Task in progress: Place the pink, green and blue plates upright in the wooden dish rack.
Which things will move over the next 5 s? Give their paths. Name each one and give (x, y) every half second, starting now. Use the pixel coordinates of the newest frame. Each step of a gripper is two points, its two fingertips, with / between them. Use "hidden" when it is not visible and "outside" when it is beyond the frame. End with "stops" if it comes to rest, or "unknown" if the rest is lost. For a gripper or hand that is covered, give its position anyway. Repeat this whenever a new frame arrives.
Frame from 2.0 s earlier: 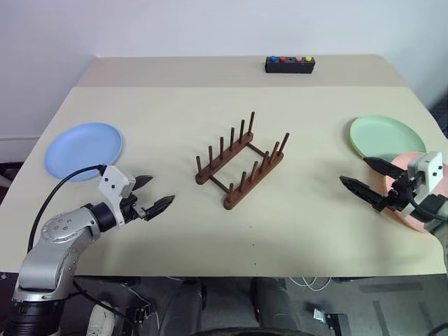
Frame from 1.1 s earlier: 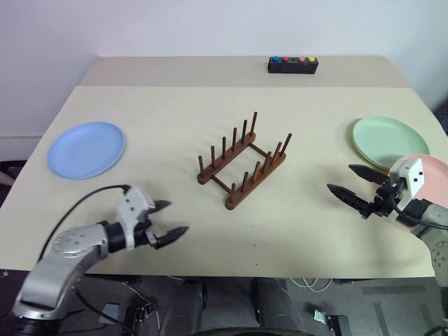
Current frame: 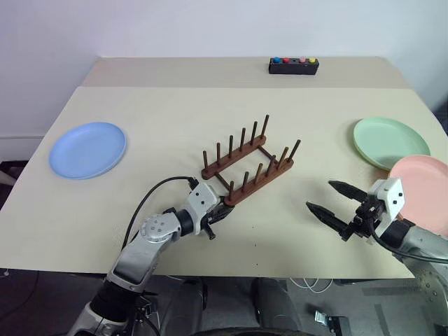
wooden dish rack: (249, 163) (276, 169) (290, 172) (290, 172) (290, 172) (288, 166) (286, 156) stops
left gripper: (232, 204)/(234, 207) (237, 192)/(242, 204) (248, 188)/(251, 201) (232, 180)/(237, 199) (246, 211)/(246, 213) (254, 194)/(255, 196) (249, 183)/(250, 185) (246, 177)/(247, 180) (238, 187)/(240, 189) (251, 209)/(251, 211) (255, 216)/(255, 218)
right gripper: (306, 202)/(328, 181) (307, 225)/(330, 204) (309, 228)/(335, 208) (318, 216)/(328, 207) (328, 211)/(330, 209) (321, 196)/(323, 195) (316, 184)/(318, 183) (318, 189)/(320, 187) (358, 192)/(384, 175) (373, 206)/(404, 192) (389, 209)/(393, 206)

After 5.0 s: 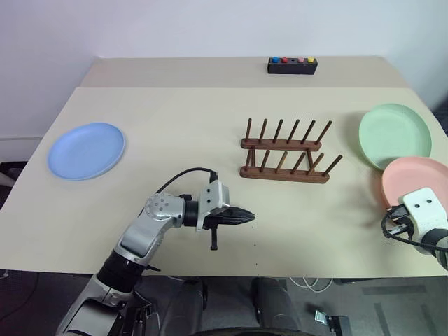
pink plate: (421, 193) (419, 159) (377, 62) (337, 81) (338, 96) (335, 105) (335, 109) (340, 120) (336, 126) stops
green plate: (395, 138) (383, 141) stops
left gripper: (255, 216)/(255, 218) (256, 214)/(256, 216) (258, 210)/(258, 212) (254, 209)/(254, 211) (254, 208)/(254, 210) (253, 207)/(253, 209) (254, 195)/(256, 197) (255, 191)/(256, 193) (255, 190)/(257, 192) (253, 186)/(253, 188) (253, 175)/(255, 177)
right gripper: (389, 209)/(393, 206) (390, 187)/(395, 184) (354, 100)/(369, 94) (335, 100)/(348, 96) (339, 109)/(351, 106) (339, 115)/(351, 112) (341, 116)/(352, 114) (343, 120)/(361, 116) (352, 115)/(368, 107) (391, 144)/(423, 129) (362, 166)/(389, 153)

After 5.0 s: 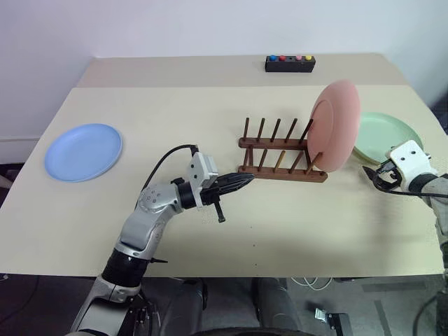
green plate: (386, 140) (405, 140) (354, 92) (303, 43) (295, 76) (297, 99) (300, 123) (300, 120) (301, 134) (298, 129) (300, 129)
left gripper: (253, 175)/(255, 177) (251, 174)/(252, 176) (247, 172)/(249, 174) (244, 170)/(246, 172) (244, 170)/(245, 172) (243, 169)/(244, 172) (242, 169)/(244, 171) (242, 168)/(244, 170) (243, 167)/(244, 169) (211, 146)/(218, 153) (61, 136)/(91, 132)
right gripper: (362, 166)/(389, 153) (376, 164)/(382, 160) (338, 123)/(348, 117) (300, 82)/(315, 74) (292, 102)/(309, 94) (292, 111)/(312, 102) (293, 121)/(314, 111) (296, 113)/(318, 97) (302, 106)/(325, 83) (266, 102)/(289, 64) (223, 143)/(236, 105)

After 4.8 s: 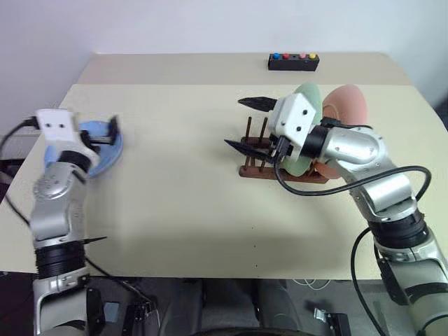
blue plate: (85, 151) (81, 150) (100, 141) (162, 88) (224, 56) (243, 59) (246, 46) (249, 21) (253, 67) (262, 91) (264, 94)
left gripper: (74, 118)/(115, 116) (43, 162)/(53, 156) (61, 149)/(66, 147) (116, 84)/(119, 83) (172, 39)/(176, 38) (177, 33)/(198, 29) (125, 30)/(162, 18) (99, 68)/(137, 63) (186, 145)/(211, 161) (207, 158)/(228, 179) (207, 156)/(229, 177)
right gripper: (224, 140)/(237, 101) (222, 147)/(234, 111) (228, 148)/(241, 114) (229, 145)/(241, 110) (233, 130)/(242, 100) (237, 120)/(240, 104) (235, 98)/(239, 91) (236, 54)/(252, 47) (248, 82)/(265, 79) (257, 96)/(272, 95) (259, 99)/(274, 98)

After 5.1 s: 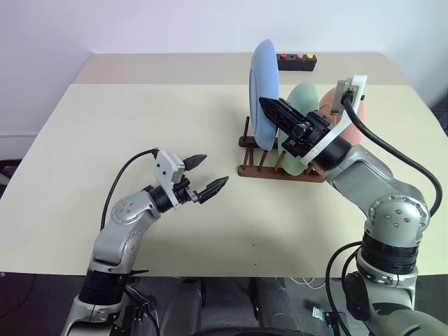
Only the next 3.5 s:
blue plate: (264, 94) (264, 92) (262, 87) (265, 92) (264, 123) (263, 125) stops
left gripper: (207, 155)/(229, 176) (206, 154)/(228, 176) (206, 153)/(228, 175) (206, 153)/(228, 175) (207, 152)/(229, 174) (208, 151)/(229, 174) (188, 156)/(210, 176) (164, 162)/(186, 180)
right gripper: (259, 99)/(274, 98) (259, 94)/(274, 93) (258, 89)/(274, 88) (262, 91)/(277, 91) (261, 97)/(274, 97) (258, 95)/(283, 89) (303, 138)/(330, 124) (361, 192)/(388, 169)

